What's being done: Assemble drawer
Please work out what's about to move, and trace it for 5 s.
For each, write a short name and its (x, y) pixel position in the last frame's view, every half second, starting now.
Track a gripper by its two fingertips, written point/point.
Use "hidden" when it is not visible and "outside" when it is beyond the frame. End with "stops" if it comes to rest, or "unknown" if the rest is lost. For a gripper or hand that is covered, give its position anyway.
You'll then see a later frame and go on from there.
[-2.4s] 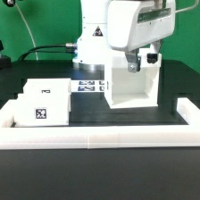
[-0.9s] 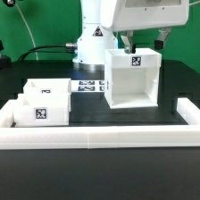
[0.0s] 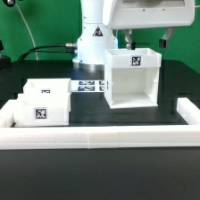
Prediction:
white drawer housing: (133, 77) (133, 77) (133, 77) (133, 77) (133, 77) (133, 79) (134, 85) (135, 91) (136, 93) (132, 93) (133, 92)
gripper: (135, 49)/(161, 47) (142, 50)/(168, 48) (141, 54)/(167, 52) (143, 59)/(162, 57) (152, 58)/(153, 58) (152, 58)/(153, 58) (154, 63)/(156, 63) (157, 71)/(159, 71) (159, 71)/(161, 71) (162, 73)/(164, 73) (162, 71)/(165, 71)

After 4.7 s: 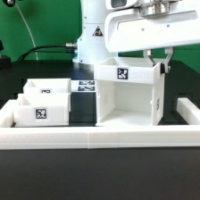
white drawer housing: (130, 93) (136, 91) (144, 89) (153, 88) (162, 90) (169, 94) (172, 97) stops
gripper: (160, 73)/(162, 73) (164, 70)/(166, 70) (162, 70)/(163, 69) (167, 69)/(168, 69) (178, 73)/(178, 73) (183, 77)/(184, 77) (186, 78)/(187, 78) (182, 78)/(193, 78) (181, 77)/(194, 76) (163, 58)/(179, 51) (133, 59)/(167, 53)

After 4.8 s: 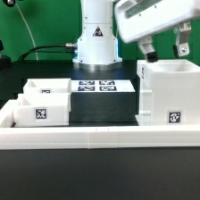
gripper: (150, 61)/(178, 56) (113, 58)/(149, 51) (94, 62)/(130, 57) (57, 73)/(92, 71) (58, 76)/(92, 73) (53, 89)/(85, 87) (50, 92)/(82, 90) (56, 101)/(87, 98) (46, 109)/(77, 107) (50, 111)/(77, 109) (64, 110)/(69, 110)

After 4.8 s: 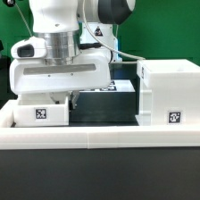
white drawer with knob: (42, 109) (43, 109) (45, 107) (49, 101) (56, 103) (64, 104) (73, 105) (83, 106) (91, 109) (95, 109) (111, 112)
gripper: (58, 110)/(69, 109) (66, 110)/(68, 110) (66, 109)/(68, 109) (72, 99)/(74, 98) (74, 99)/(76, 99) (72, 100)/(73, 99) (78, 101)/(78, 100) (76, 102)/(77, 101) (84, 105)/(84, 104) (87, 105)/(87, 105) (98, 108)/(98, 108)

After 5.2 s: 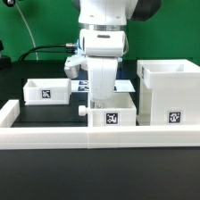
white drawer with knob: (110, 112) (119, 112) (121, 113) (122, 114) (122, 113) (121, 113) (122, 113) (124, 114) stops
gripper: (98, 108)/(98, 108) (106, 109)/(106, 108) (110, 110)/(109, 109) (110, 111)/(110, 110) (110, 109)/(110, 109) (109, 109)/(109, 108) (111, 108)/(111, 107) (112, 109)/(111, 109) (110, 109)/(110, 109) stops

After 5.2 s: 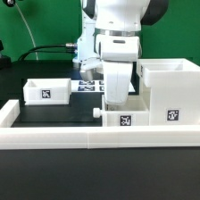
white drawer with knob: (123, 114) (129, 114) (132, 114) (131, 115) (131, 115) (130, 115) (130, 115) (131, 115) (134, 115) (148, 115) (163, 114)
gripper: (112, 110)/(112, 110) (116, 110)/(115, 109) (118, 110)/(118, 110) (117, 111)/(117, 110) (119, 112)/(116, 101) (102, 94)/(101, 85) (86, 100)/(86, 91) (80, 112)/(81, 101) (103, 115)/(102, 103) (119, 114)/(119, 102) (132, 112)/(133, 100)

